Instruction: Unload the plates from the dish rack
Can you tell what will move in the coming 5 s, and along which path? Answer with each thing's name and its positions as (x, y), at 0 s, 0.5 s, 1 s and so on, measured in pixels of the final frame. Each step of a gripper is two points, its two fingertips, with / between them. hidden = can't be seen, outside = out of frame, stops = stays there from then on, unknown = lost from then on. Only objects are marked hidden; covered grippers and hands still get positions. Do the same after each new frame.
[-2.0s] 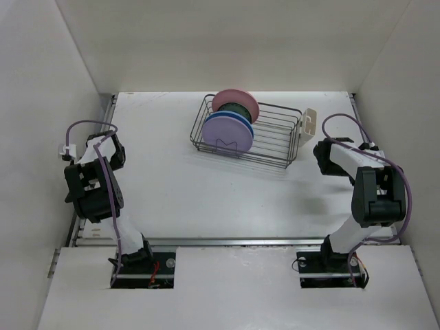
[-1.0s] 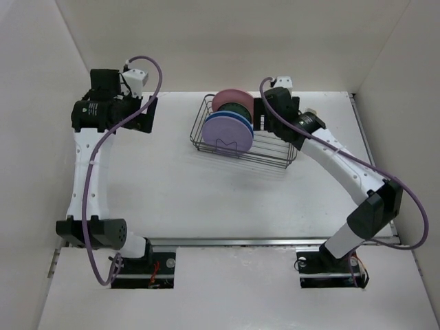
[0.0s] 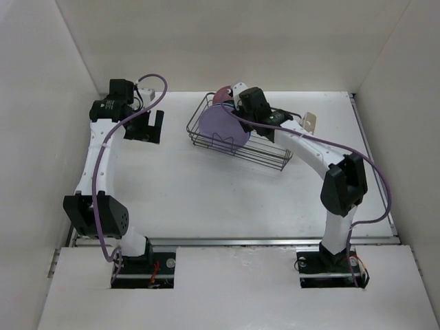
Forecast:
purple plate: (224, 127) (216, 108) (183, 168) (184, 186) (184, 191) (184, 192) (184, 192) (184, 192) hidden hidden hidden
blue plate: (226, 126) (224, 133) (224, 133) (224, 133) (224, 133) (224, 127) (212, 113) (190, 170) (186, 192) stops
robot's left gripper: (133, 137)/(159, 142) (134, 141)/(160, 144) (119, 137)/(147, 137) (114, 142)/(142, 142) (113, 142)/(142, 142) (114, 143)/(142, 142) (115, 144)/(143, 143) (112, 144)/(140, 143) stops
robot's right gripper: (244, 122)/(244, 122) (243, 102)/(244, 102) (203, 179)/(203, 178) (198, 182)/(209, 173) (220, 112)/(240, 103) (244, 121)/(244, 121) (252, 101)/(253, 101) (206, 164)/(206, 164) (198, 159)/(212, 145) (241, 97)/(261, 92) (253, 105)/(254, 105)

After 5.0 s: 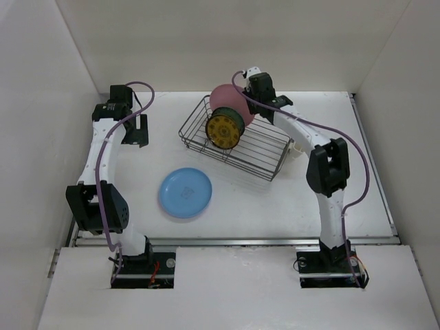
pink plate: (232, 106) (226, 89) (207, 118) (188, 186) (184, 200) stops
small yellow patterned plate: (223, 131) (223, 133) (223, 133) (223, 133) (223, 133) (222, 132) (221, 123) (226, 116) (229, 128) (231, 179) (252, 186)
robot's right gripper: (253, 105)/(254, 105) (259, 82)/(260, 82) (205, 140)/(205, 140) (196, 185)/(205, 173) (202, 141)/(216, 131) (227, 125)/(238, 122) (231, 130)/(232, 130) (239, 112)/(240, 112) (241, 124)/(242, 124) (241, 188)/(242, 188) (258, 186)/(259, 186)

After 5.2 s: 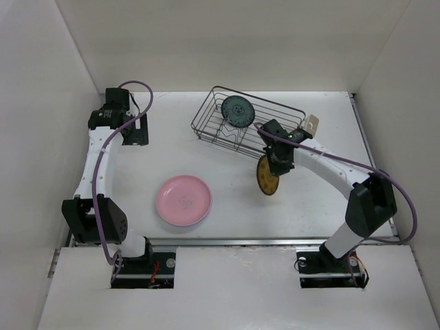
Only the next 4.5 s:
small yellow patterned plate: (267, 175) (251, 188) (250, 191) (250, 193) (250, 194) (250, 194) (250, 194) (247, 194) hidden hidden
small green patterned plate: (238, 111) (239, 111) (239, 111) (239, 111) (235, 107) (238, 88) (243, 140) (245, 187) (246, 192) (245, 195)
robot's left gripper: (113, 144)/(141, 143) (113, 144)/(141, 143) (115, 146)/(142, 146) (113, 140)/(141, 140) (110, 140)/(138, 141) (113, 139)/(141, 140) (113, 138)/(141, 140) (113, 143)/(141, 144) (112, 143)/(142, 144) (97, 154)/(129, 153)
robot's right gripper: (276, 175)/(278, 175) (258, 188)/(260, 187) (255, 187)/(270, 183) (240, 90)/(257, 87) (245, 105)/(245, 105) (251, 95)/(252, 94) (249, 145)/(249, 145) (258, 188)/(258, 188) (254, 188)/(271, 186) (320, 144)/(346, 155)

